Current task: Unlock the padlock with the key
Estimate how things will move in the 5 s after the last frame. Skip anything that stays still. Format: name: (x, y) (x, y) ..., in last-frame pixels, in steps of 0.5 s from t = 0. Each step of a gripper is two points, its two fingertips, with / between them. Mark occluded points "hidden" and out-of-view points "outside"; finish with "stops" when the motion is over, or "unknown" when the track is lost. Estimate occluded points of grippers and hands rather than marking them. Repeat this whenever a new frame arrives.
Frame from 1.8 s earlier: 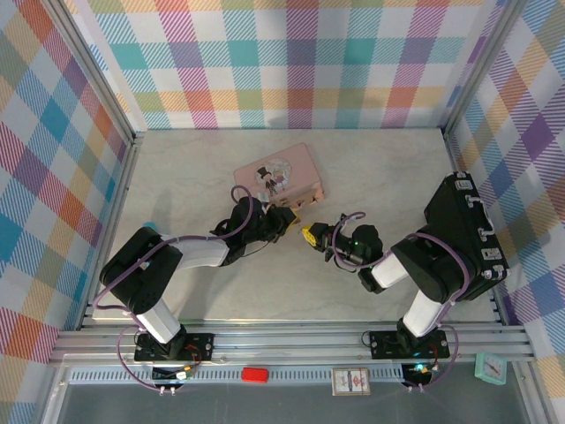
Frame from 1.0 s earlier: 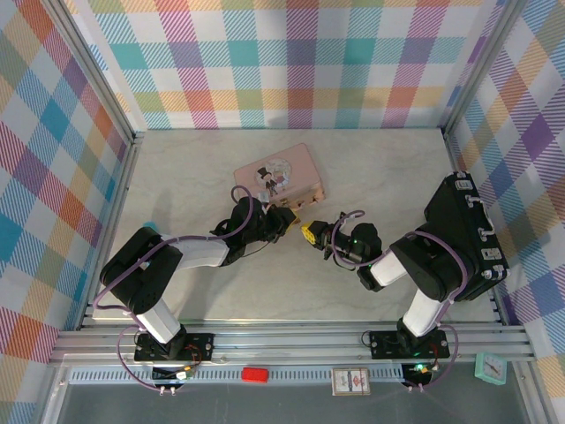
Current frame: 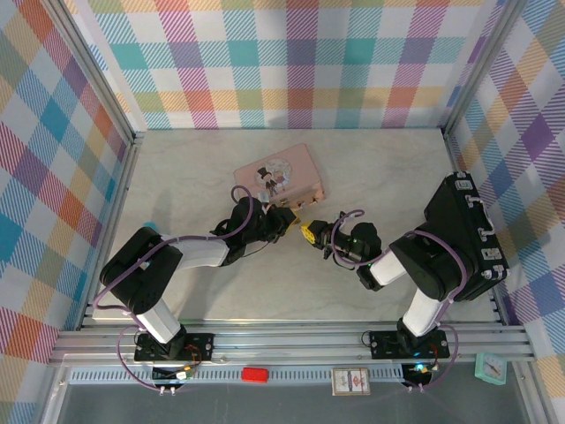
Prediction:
pink tin box: (280, 182) (281, 183) (281, 186) (284, 192) stops
brass padlock: (293, 216) (294, 216) (295, 219) (294, 222) (294, 223) (293, 225) stops
small key: (302, 227) (301, 226) (300, 228) (301, 232) (301, 234) (299, 236) (298, 238) stops
robot's left gripper: (296, 218)/(298, 216) (297, 218)/(298, 216) (297, 221)/(299, 219) (295, 226)/(297, 224) (297, 225)/(299, 223) (296, 229)/(297, 227) stops
robot's right gripper: (303, 225)/(303, 226) (302, 224)/(302, 225) (302, 227)/(302, 227) (302, 230)/(302, 233) (309, 231)/(312, 236) (316, 237)/(323, 236) (307, 247)/(314, 242) (298, 251)/(305, 244) (297, 242)/(301, 237) stops

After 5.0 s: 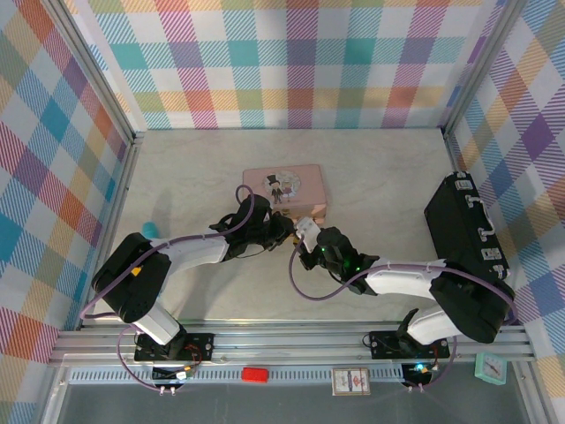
small key: (297, 241) (297, 241) (298, 241) (298, 240) (297, 242) (296, 244) (296, 245) (296, 245) (297, 247) (290, 252) (290, 253)
robot's left gripper: (294, 231)/(296, 229) (294, 231)/(296, 229) (294, 229)/(296, 228) (294, 229)/(296, 228) (294, 232)/(295, 230) (292, 236)/(294, 235) (293, 236)/(294, 234) (291, 236)/(296, 231) (289, 236)/(294, 231) (282, 237)/(289, 231) (248, 213)/(265, 207)
robot's right gripper: (297, 238)/(297, 238) (296, 239)/(297, 239) (298, 238)/(299, 238) (298, 239)/(298, 239) (297, 240)/(298, 240) (295, 244)/(296, 244) (295, 245)/(296, 245) (295, 245)/(296, 245) (297, 248)/(297, 249) (300, 254)/(306, 255) (298, 240)/(307, 241)

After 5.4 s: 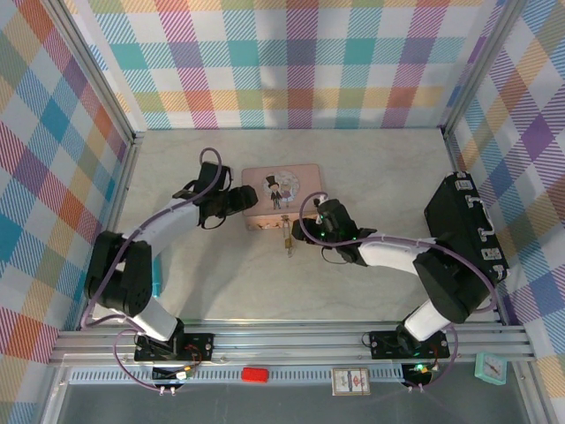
brass padlock: (287, 236) (287, 226) stops
small key: (290, 253) (288, 240) (288, 238) (288, 238) (286, 237) (283, 237) stops
robot's left gripper: (236, 205)/(254, 199) (244, 207)/(260, 200) (248, 207)/(262, 200) stops
robot's right gripper: (295, 227)/(306, 229) (289, 206)/(301, 207) (290, 220)/(300, 220) (292, 217)/(298, 217) (290, 217)/(294, 218) (288, 215)/(292, 216) (289, 214)/(293, 215) (289, 215)/(292, 216) (288, 215)/(291, 216) stops

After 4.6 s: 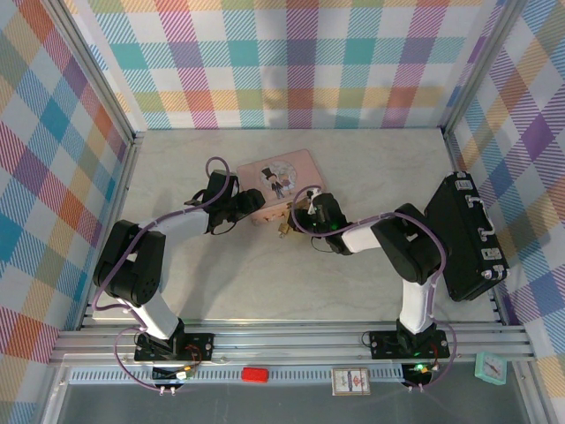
brass padlock: (286, 223) (286, 223) (288, 223) (288, 223) (289, 222) (291, 220) (295, 217) (298, 213) (309, 213) (320, 212) (333, 219)
small key: (282, 235) (282, 235) (282, 236) (281, 235) (279, 233) (281, 229) (283, 224) (285, 220) (297, 220) (308, 219) (324, 228)
robot's left gripper: (249, 209)/(262, 201) (249, 210)/(262, 202) (252, 212)/(266, 204) (252, 215)/(265, 207) (252, 215)/(266, 207) (253, 215)/(266, 207) (253, 215)/(266, 207) (253, 215)/(266, 207) (252, 216)/(266, 207) (249, 216)/(265, 207) (227, 214)/(245, 206)
robot's right gripper: (290, 217)/(292, 217) (290, 219)/(291, 220) (292, 220)/(292, 220) (292, 219)/(292, 219) (292, 217)/(292, 218) (294, 216)/(294, 216) (299, 211)/(299, 211) (301, 209)/(302, 210) (313, 206)/(313, 207) (322, 208)/(323, 208) (339, 212)/(340, 213)

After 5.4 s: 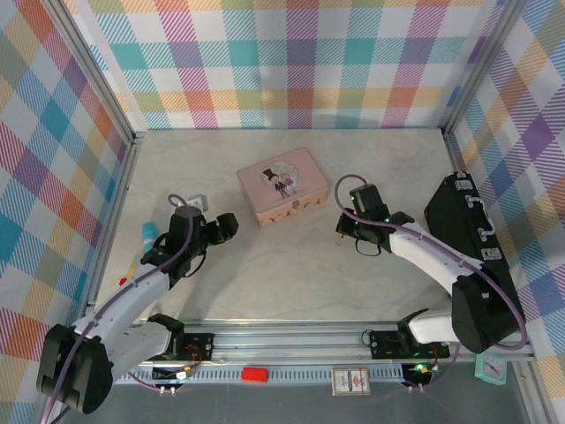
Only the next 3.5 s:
brass padlock: (344, 229) (348, 247) (345, 248) stops
small key: (339, 240) (346, 261) stops
robot's left gripper: (210, 225)/(231, 218) (203, 229)/(225, 222) (199, 228)/(222, 222) (192, 225)/(217, 218) (175, 210)/(207, 201) (156, 212)/(189, 202) (167, 212)/(198, 207) (176, 208)/(206, 205)
robot's right gripper: (344, 223)/(345, 224) (350, 245)/(350, 245) (343, 244)/(344, 244) (339, 238)/(351, 240) (341, 196)/(367, 195) (359, 190)/(393, 186) (370, 209)/(401, 206) (373, 207)/(402, 206)

